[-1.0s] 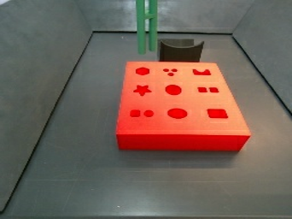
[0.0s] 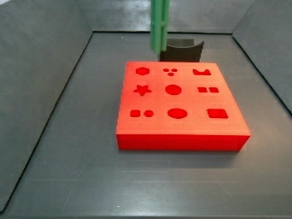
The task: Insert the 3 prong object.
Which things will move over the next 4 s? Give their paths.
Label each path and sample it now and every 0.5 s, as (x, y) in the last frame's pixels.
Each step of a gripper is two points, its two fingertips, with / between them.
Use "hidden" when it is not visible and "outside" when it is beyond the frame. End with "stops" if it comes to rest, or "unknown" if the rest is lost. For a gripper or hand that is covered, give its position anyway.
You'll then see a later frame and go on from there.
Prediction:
green three-prong peg: (160, 9) (172, 12) (179, 15) (183, 26) (182, 30) (178, 34) (175, 37) (175, 47) (176, 54)
robot gripper: outside outside outside (178, 13)/(197, 10) (176, 18)/(194, 15) (173, 22)/(191, 19) (171, 26)/(188, 23) (170, 37)/(187, 34) (170, 44)/(187, 41)

